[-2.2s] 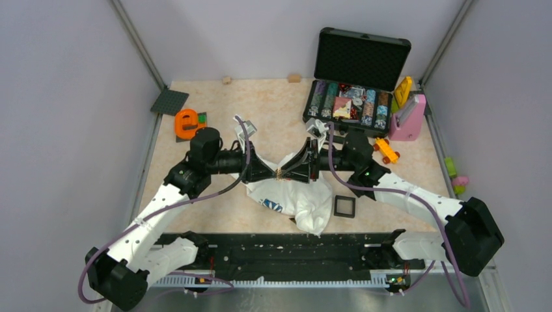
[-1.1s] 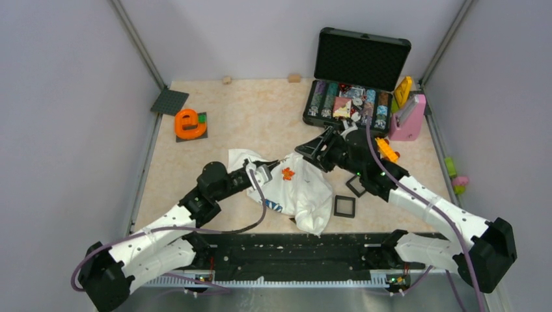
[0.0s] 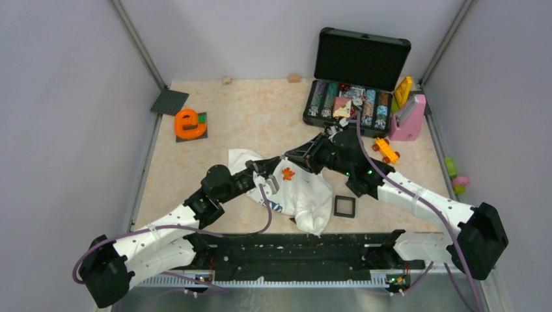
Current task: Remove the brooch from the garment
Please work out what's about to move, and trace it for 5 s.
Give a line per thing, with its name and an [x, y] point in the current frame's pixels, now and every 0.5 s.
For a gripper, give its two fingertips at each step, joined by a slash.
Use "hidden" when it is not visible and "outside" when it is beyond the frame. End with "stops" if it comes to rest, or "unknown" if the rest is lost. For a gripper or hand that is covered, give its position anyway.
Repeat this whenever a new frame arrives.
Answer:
white garment: [288, 188] [288, 188] [288, 188] [288, 188] [288, 188] [288, 188] [288, 188] [287, 187] [263, 167] [246, 150] [246, 148]
small blue brooch: [283, 157] [282, 159] [281, 165] [280, 171] [280, 172] [279, 172] [276, 175] [270, 179] [263, 182] [263, 184] [267, 188]
robot's left gripper: [281, 158]/[281, 158] [275, 151]/[288, 176] [274, 159]/[286, 185] [277, 160]/[288, 185] [279, 162]/[288, 184] [282, 164]/[289, 180] [282, 166]/[287, 179] [271, 172]/[278, 183] [264, 176]/[272, 186] [264, 177]/[271, 187] [270, 182]/[276, 193]
robot's right gripper: [286, 153]/[288, 157] [287, 154]/[287, 154] [285, 166]/[285, 166] [284, 169]/[284, 169] [283, 169]/[283, 169] [282, 169]/[282, 169] [282, 172]/[286, 170] [297, 195]/[306, 191] [273, 179]/[283, 176] [272, 150]/[294, 145] [328, 180]/[352, 182]

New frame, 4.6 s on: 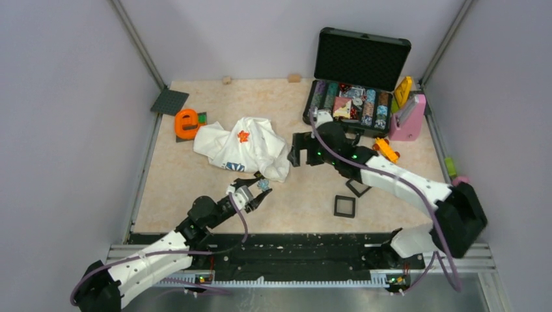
small blue brooch: [263, 184] [269, 190] [270, 190] [270, 190] [270, 190] [269, 190] [269, 190] [273, 197] hidden hidden hidden
small black square box: [345, 206] [345, 206] [345, 206] [345, 206] [345, 206] [345, 206] [341, 205] [315, 200] [305, 201] [302, 204] [299, 206]
robot's left gripper: [265, 178]/[272, 188] [271, 183]/[277, 194] [273, 184]/[278, 195] [273, 184]/[278, 195] [272, 184]/[278, 195] [272, 183]/[278, 194] [272, 183]/[277, 194] [275, 190]/[280, 201] [282, 196]/[286, 207] stops
robot's right gripper: [289, 156]/[312, 152] [332, 185]/[356, 189] [335, 194]/[360, 199] [334, 199]/[359, 203] [333, 197]/[356, 200] [334, 199]/[357, 202] [333, 199]/[351, 201] [305, 190]/[319, 191] [295, 197]/[308, 196] stops

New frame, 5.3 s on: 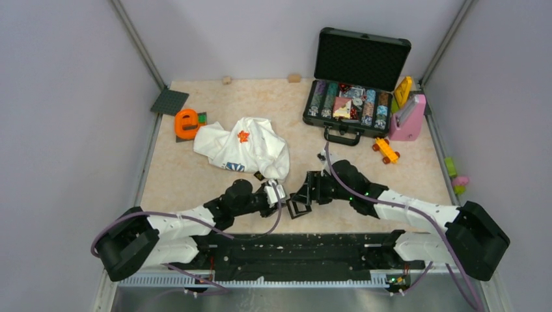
small blue brooch: hidden hidden hidden hidden hidden [299, 205] [313, 188] [322, 170] [324, 165] stops
small black square box: [298, 207] [292, 208] [289, 208] [290, 208] [292, 208] [298, 205] [313, 188] [322, 169] [324, 165] stops
robot's left gripper: [282, 194]/[286, 204] [283, 197]/[286, 207] [286, 201]/[289, 212] [289, 202]/[292, 212] [290, 198]/[294, 219] [286, 190]/[293, 214] [273, 178]/[286, 200] [265, 174]/[281, 193] [246, 165]/[268, 178] [193, 155]/[217, 151] [191, 155]/[212, 151]
robot's right gripper: [293, 198]/[306, 196] [288, 197]/[299, 198] [287, 197]/[296, 199] [288, 197]/[297, 199] [289, 196]/[298, 198] [295, 195]/[305, 197] [308, 180]/[323, 181] [316, 161]/[333, 161] [322, 150]/[346, 150] [368, 152]/[392, 156] [372, 152]/[397, 156]

